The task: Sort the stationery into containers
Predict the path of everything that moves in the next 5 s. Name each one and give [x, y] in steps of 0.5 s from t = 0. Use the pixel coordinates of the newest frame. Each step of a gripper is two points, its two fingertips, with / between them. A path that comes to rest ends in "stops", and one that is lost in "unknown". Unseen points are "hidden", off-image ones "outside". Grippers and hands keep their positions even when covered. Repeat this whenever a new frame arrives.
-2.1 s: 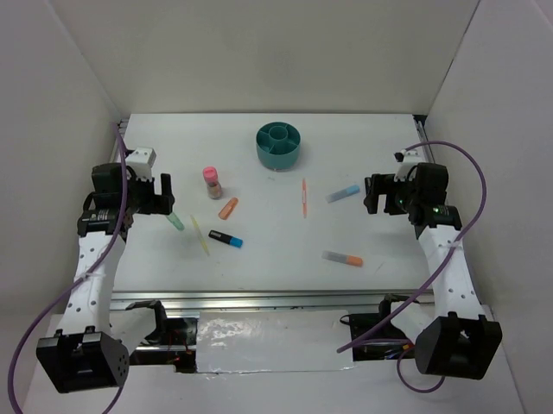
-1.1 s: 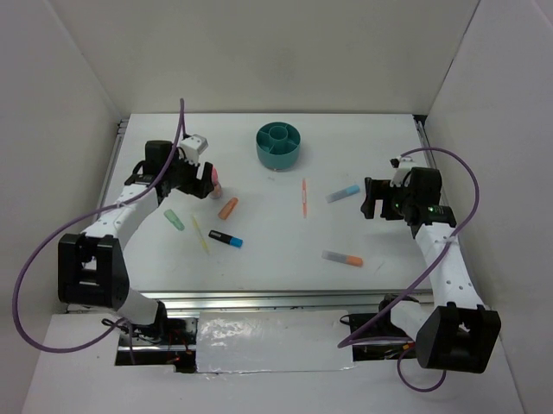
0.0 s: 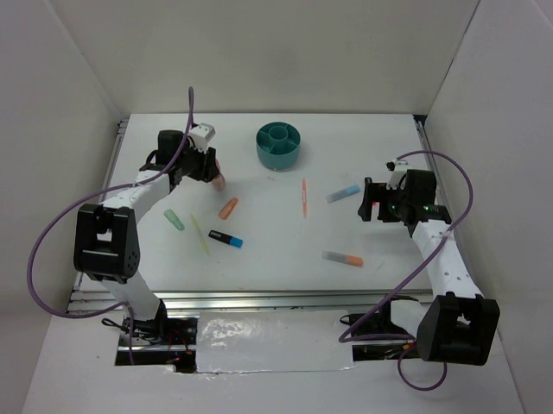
pink-capped clear bottle: [215, 174] [239, 139] [262, 120] [274, 120] [276, 125] [279, 132] stops
robot's left gripper: [208, 166]/[219, 171] [228, 119]/[239, 125] [257, 112]/[268, 118] [266, 112]/[277, 118] [268, 117]/[279, 123] [268, 107]/[285, 117] [241, 89]/[262, 99] [172, 170]/[199, 171] [155, 188]/[184, 185] stops
robot's right gripper: [359, 211]/[386, 211] [358, 213]/[384, 213] [358, 213]/[384, 213] [358, 213]/[384, 213] [357, 214]/[383, 214] [358, 214]/[383, 214] [357, 208]/[383, 209] [315, 174]/[335, 173] [303, 180]/[315, 180] [301, 186]/[309, 186] [300, 185]/[306, 185]

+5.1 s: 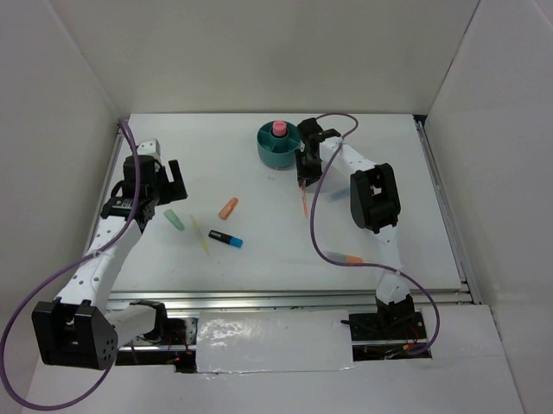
thin orange pen: [304, 198] [305, 188] [311, 133] [308, 121] [304, 118] [300, 118] [294, 124] [289, 127] stops
thin yellow pen: [200, 235] [200, 235] [200, 235] [200, 235] [200, 235] [200, 235] [200, 235] [200, 235] [200, 235] [201, 232] [203, 204]
robot's left gripper: [155, 192]/[182, 186] [155, 192]/[183, 187] [159, 193]/[187, 188] [164, 183]/[191, 179] [167, 182]/[193, 179] [159, 181]/[186, 177] [159, 181]/[186, 177] [163, 198]/[186, 193] [185, 222]/[201, 219] [191, 226]/[203, 224] [201, 199]/[204, 199]
robot's right gripper: [300, 185]/[306, 185] [301, 187]/[301, 187] [312, 115]/[312, 115] [314, 96]/[314, 96] [309, 88]/[309, 88] [302, 98]/[302, 98] [290, 104]/[296, 103] [286, 113]/[301, 110] [310, 112]/[327, 108] [316, 148]/[332, 146] [303, 149]/[318, 145]

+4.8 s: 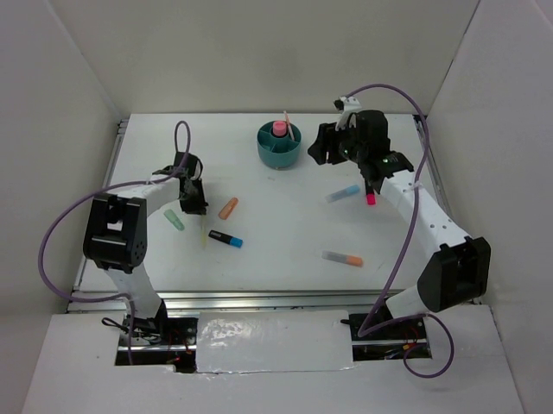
thin yellow pen: [203, 227] [203, 159] [227, 162] [237, 165] [258, 152] [305, 112] [302, 112] [297, 116] [292, 124] stops
robot's left gripper: [201, 213]/[204, 212] [202, 142]/[204, 142] [225, 143]/[226, 143] [238, 147]/[239, 147] [216, 135]/[231, 136] [195, 139]/[216, 140] [195, 143]/[217, 144] [194, 146]/[216, 147] [193, 150]/[216, 151] [191, 152]/[213, 161] [213, 178]/[229, 199]
robot's right gripper: [308, 150]/[323, 146] [291, 143]/[307, 138] [242, 155]/[251, 146] [232, 164]/[237, 159] [253, 144]/[253, 144] [304, 95]/[306, 94] [298, 102]/[300, 102] [292, 105]/[294, 105] [284, 113]/[295, 109] [302, 113]/[317, 107] [340, 177]/[353, 168]

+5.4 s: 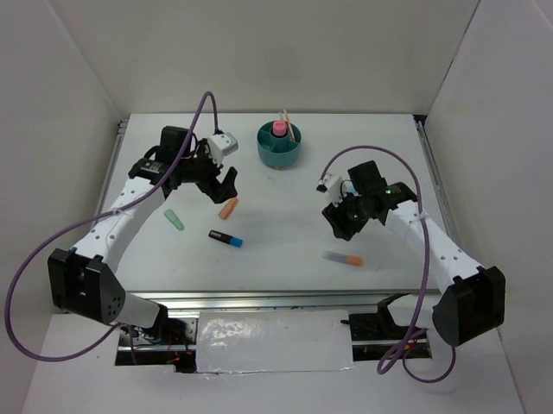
orange-capped grey highlighter: [343, 258] [343, 258] [343, 257] [322, 245] [294, 226] [283, 217] [283, 215] [283, 215] [283, 216] [278, 184] [260, 136]
robot's left gripper: [221, 174]/[237, 193] [220, 171]/[238, 188] [218, 173]/[237, 189] [221, 172]/[238, 192] [266, 196]/[262, 224] [286, 231]/[272, 244] [292, 228]/[278, 240] [292, 225]/[285, 231] [291, 226]/[286, 230] [289, 193]/[287, 201] [242, 85]/[247, 89]
robot's right gripper: [336, 236]/[345, 224] [336, 258]/[345, 243] [333, 261]/[341, 247] [323, 253]/[326, 248] [278, 212]/[282, 210] [278, 210]/[282, 211] [278, 209]/[282, 211] [278, 210]/[283, 212] [277, 209]/[282, 211] [286, 174]/[304, 176] [370, 130]/[394, 131]

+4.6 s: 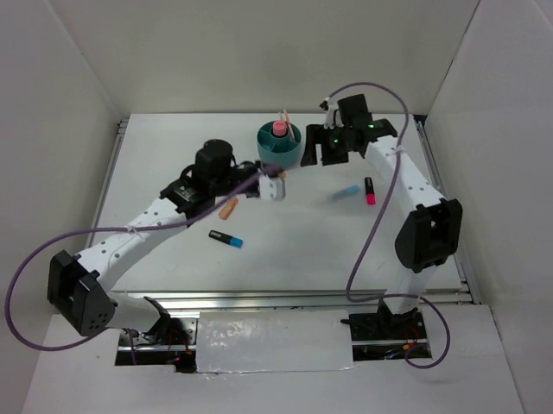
orange-capped grey highlighter: [276, 174] [254, 123] [254, 95] [265, 108] [266, 111] [268, 124] [270, 133] stops
light blue highlighter: [343, 193] [343, 193] [343, 193] [343, 193] [343, 193] [343, 193] [343, 193] [343, 193] [343, 193] [329, 180] [310, 171]
light blue highlighter cap: [353, 190] [353, 190] [353, 190] [353, 190] [353, 190] [353, 190] [353, 190] [353, 190] [353, 190] [356, 195] [359, 202]
robot's left gripper: [283, 171]/[284, 179] [237, 83]/[242, 87] [252, 80]/[256, 82] [263, 97]/[266, 100] [266, 99]/[270, 103] [269, 104]/[274, 109] [251, 93]/[261, 104] [216, 84]/[231, 103] [217, 111]/[230, 126] [218, 117]/[231, 136] [263, 162]/[263, 190]
robot's right gripper: [302, 165]/[322, 164] [368, 126]/[393, 125] [356, 147]/[381, 143] [358, 151]/[383, 147] [358, 154]/[383, 150] [351, 161]/[375, 155] [343, 175]/[361, 163] [337, 198]/[344, 181] [340, 199]/[341, 185] [341, 190]/[341, 190] [309, 172]/[309, 171]

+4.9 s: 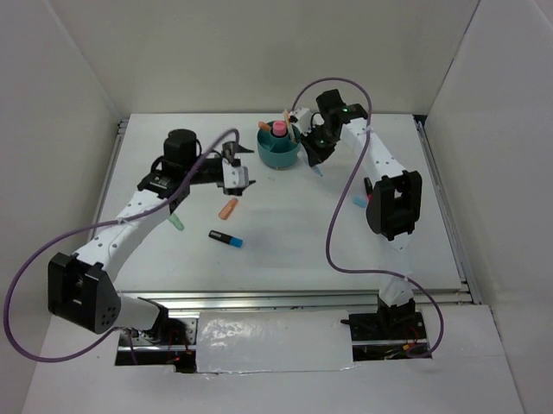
light blue highlighter: [312, 166] [303, 190] [297, 206] [297, 206] [297, 206] [297, 206] [297, 206] [298, 206] [290, 210] [275, 213] [271, 214]
robot's left gripper: [253, 151]/[256, 180] [270, 164]/[269, 192] [270, 175]/[268, 202] [271, 181]/[268, 208] [271, 178]/[269, 204] [280, 176]/[273, 199] [296, 187]/[284, 204] [310, 194]/[297, 211] [296, 209]/[282, 222] [282, 213]/[268, 227] [274, 209]/[264, 217]
robot's right gripper: [312, 165]/[313, 164] [325, 190]/[325, 190] [347, 190]/[353, 188] [362, 201]/[371, 194] [358, 198]/[365, 189] [356, 203]/[362, 195] [357, 208]/[362, 200] [357, 203]/[363, 195] [357, 203]/[363, 195] [358, 203]/[365, 194] [361, 205]/[368, 195]

